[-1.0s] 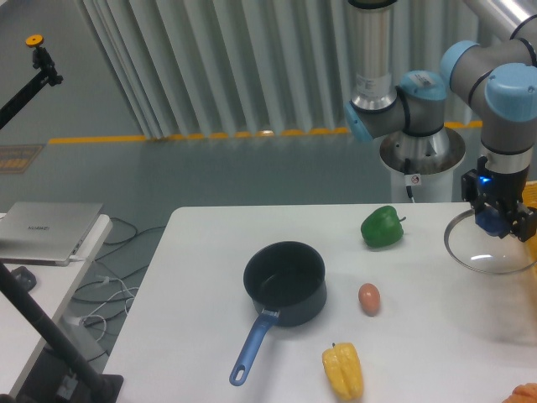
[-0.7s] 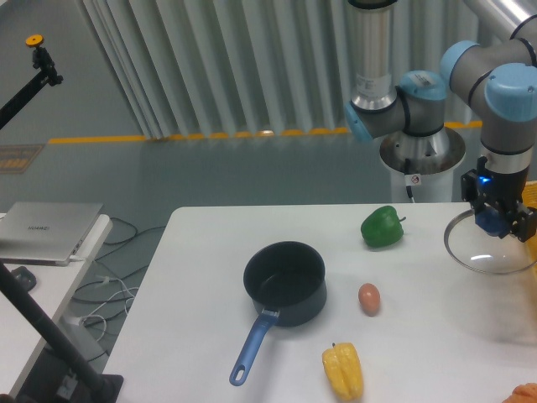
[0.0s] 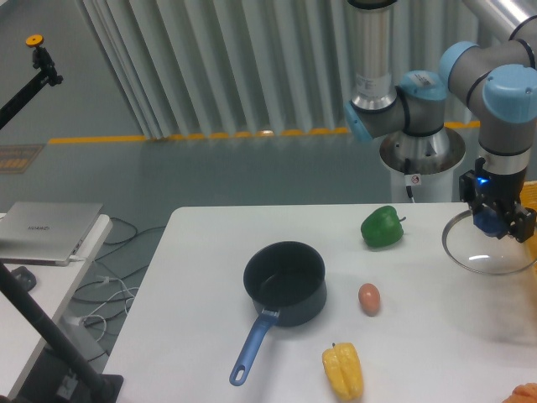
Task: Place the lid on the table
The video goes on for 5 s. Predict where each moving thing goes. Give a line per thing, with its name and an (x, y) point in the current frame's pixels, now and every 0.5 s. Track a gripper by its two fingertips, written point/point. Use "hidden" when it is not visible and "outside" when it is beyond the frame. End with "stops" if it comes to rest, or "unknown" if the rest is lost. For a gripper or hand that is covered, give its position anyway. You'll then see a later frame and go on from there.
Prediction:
glass lid with blue knob: (491, 241) (486, 244) (475, 254) (463, 269) (454, 283) (449, 296) (447, 303) (444, 309) stops
black robot gripper: (478, 218)/(500, 238) (472, 222)/(494, 241) (460, 233)/(482, 253) (448, 248)/(470, 267) (439, 263)/(461, 282) (434, 276)/(455, 295) (432, 283)/(453, 302) (429, 289)/(450, 307) (428, 290)/(449, 309) (428, 290)/(448, 310) (426, 289)/(451, 314)

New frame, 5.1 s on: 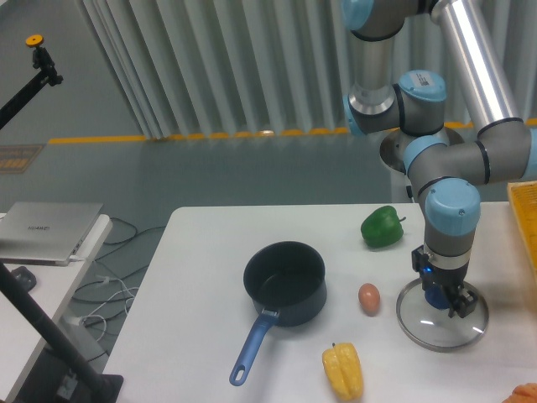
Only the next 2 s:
black robot gripper: (425, 289)/(451, 316) (423, 282)/(458, 317) (430, 260)/(466, 292) (459, 227)/(490, 260) (476, 208)/(503, 242)

